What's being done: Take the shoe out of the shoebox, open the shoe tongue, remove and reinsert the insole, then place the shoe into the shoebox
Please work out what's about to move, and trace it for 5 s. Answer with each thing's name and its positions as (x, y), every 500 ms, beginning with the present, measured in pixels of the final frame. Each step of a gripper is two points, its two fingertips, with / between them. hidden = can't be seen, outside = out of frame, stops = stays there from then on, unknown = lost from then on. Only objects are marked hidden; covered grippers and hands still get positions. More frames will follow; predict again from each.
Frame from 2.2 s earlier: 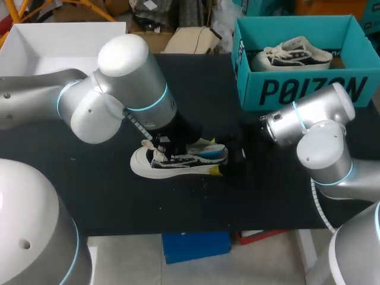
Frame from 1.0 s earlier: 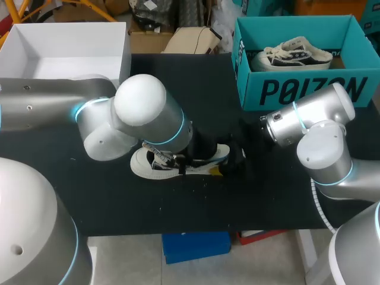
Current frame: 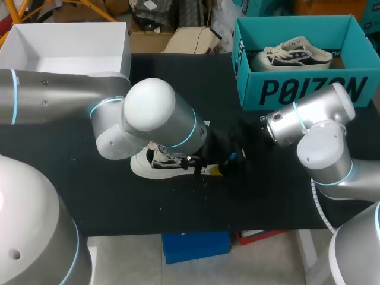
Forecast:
blue and white insole: (194, 157) (205, 146) (212, 130) (217, 120) (224, 104) (225, 92) (224, 82) (223, 72) stops
robot's left gripper: (217, 157)/(216, 160) (224, 151)/(224, 154) (236, 122)/(235, 125) (234, 119)/(234, 122) (240, 87)/(240, 89) (234, 63)/(234, 65) (227, 48)/(227, 50) (226, 43)/(226, 45) stops
robot's right gripper: (208, 172)/(206, 152) (208, 172)/(206, 152) (208, 172)/(206, 152) (208, 172)/(206, 152) (208, 172)/(206, 152) (208, 172)/(206, 152) (208, 172)/(206, 152) (208, 172)/(206, 152) (216, 168)/(212, 144) (221, 158)/(213, 135) (212, 158)/(207, 135)

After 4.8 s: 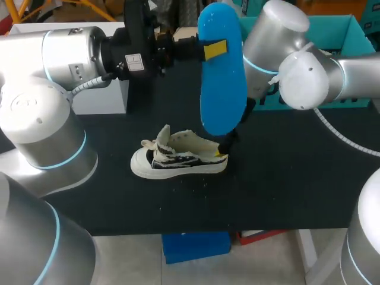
robot's right gripper: (215, 157)/(208, 134) (209, 163)/(205, 139) (208, 164)/(205, 140) (200, 161)/(197, 137) (204, 162)/(202, 137) (209, 167)/(207, 144) (212, 171)/(211, 149) (215, 171)/(214, 148) (223, 157)/(218, 134) (214, 146)/(209, 123) (202, 144)/(195, 122)

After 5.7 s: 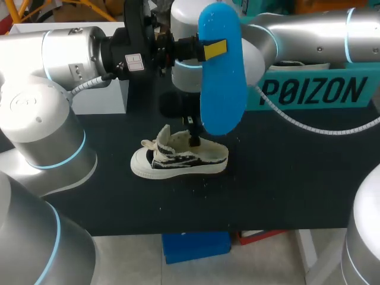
black and white canvas sneaker: (179, 157) (179, 157) (180, 155) (187, 133) (191, 116) (190, 112) (190, 112) (193, 118) (198, 122) stops
robot's right gripper: (191, 149)/(187, 127) (188, 148)/(185, 133) (187, 141)/(187, 140) (191, 122)/(191, 122) (200, 101)/(200, 101) (200, 102)/(200, 102) (202, 105)/(202, 105) (202, 117)/(202, 117) (199, 119)/(209, 120) (186, 109)/(215, 115) (190, 105)/(217, 113)

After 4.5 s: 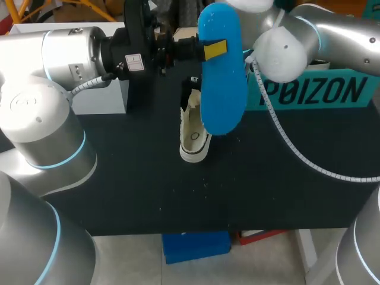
blue and white insole: (223, 70) (223, 70) (223, 70) (223, 70) (219, 79) (213, 85) (212, 97) (212, 126) (213, 143) (215, 146) (214, 143)
robot's left gripper: (226, 43)/(226, 45) (226, 43)/(226, 45) (226, 43)/(226, 45) (226, 43)/(226, 45) (228, 46)/(228, 48) (223, 74)/(224, 78) (227, 84)/(227, 89) (221, 129)/(221, 133) (215, 140)/(215, 144) (223, 159)/(223, 162) (224, 158)/(224, 161)
robot's right gripper: (186, 109)/(215, 115) (190, 105)/(217, 113) (200, 93)/(223, 110) (209, 83)/(224, 105) (214, 83)/(222, 106) stops

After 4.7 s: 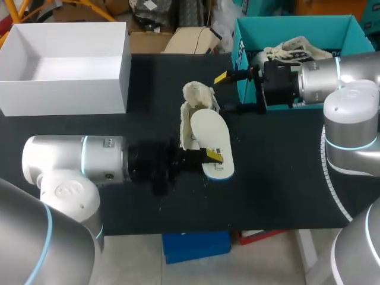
blue and white insole: (213, 144) (214, 142) (207, 142) (196, 129) (198, 115) (197, 115) (197, 115) (197, 115) (197, 115) (197, 118) (197, 118)
robot's left gripper: (221, 160)/(221, 163) (224, 158)/(224, 161) (215, 164)/(215, 166) (204, 150)/(204, 152) (205, 135)/(205, 136) (204, 135)/(204, 137) (205, 135)/(204, 137) (205, 135)/(204, 137) (204, 135)/(204, 137) (204, 135)/(204, 137) (202, 130)/(199, 137)
robot's right gripper: (215, 83)/(222, 107) (215, 83)/(222, 107) (214, 83)/(222, 107) (214, 83)/(222, 107) (214, 83)/(222, 107) (212, 90)/(217, 110) (208, 93)/(209, 111) (204, 98)/(205, 112) (201, 101)/(201, 110) (201, 107)/(201, 109) (201, 108)/(201, 109)

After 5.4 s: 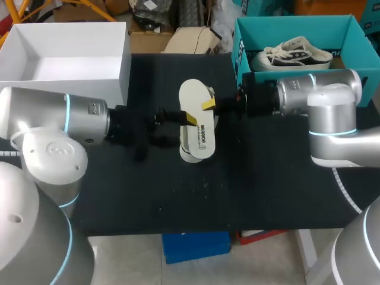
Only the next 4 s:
robot's left gripper: (196, 124)/(182, 141) (195, 118)/(172, 134) (201, 125)/(171, 137) (210, 126)/(176, 134) (212, 130)/(177, 133) (212, 120)/(179, 124) (204, 94)/(172, 98) (198, 75)/(167, 79) (203, 74)/(172, 77)

